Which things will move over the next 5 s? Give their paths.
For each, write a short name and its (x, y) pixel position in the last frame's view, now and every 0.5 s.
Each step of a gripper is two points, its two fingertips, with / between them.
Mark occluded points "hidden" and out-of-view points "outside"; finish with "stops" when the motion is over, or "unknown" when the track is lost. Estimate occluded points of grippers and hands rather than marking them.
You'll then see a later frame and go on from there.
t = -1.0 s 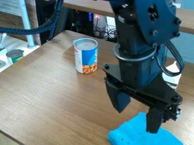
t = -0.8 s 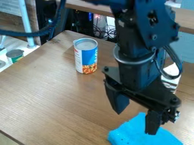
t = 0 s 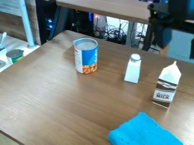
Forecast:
chocolate milk carton: (167, 86) (167, 86) (167, 86) (167, 86) (166, 87) (165, 89) (163, 91) (171, 65) (178, 39) (131, 45) (84, 50)
black robot gripper: (162, 48)/(193, 59) (171, 52)/(193, 62) (173, 57)/(193, 67) (165, 62)/(187, 72) (159, 67)/(182, 77) (158, 73)/(180, 83) (156, 79)/(178, 89) (159, 54)/(186, 61) (163, 28)/(193, 34) (116, 36)/(144, 38) (69, 43)/(94, 43)

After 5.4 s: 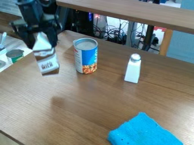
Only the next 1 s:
chocolate milk carton: (46, 55) (41, 64) (35, 73)
black robot gripper: (31, 49)/(54, 46) (27, 58)/(50, 57) (23, 67)/(46, 67)

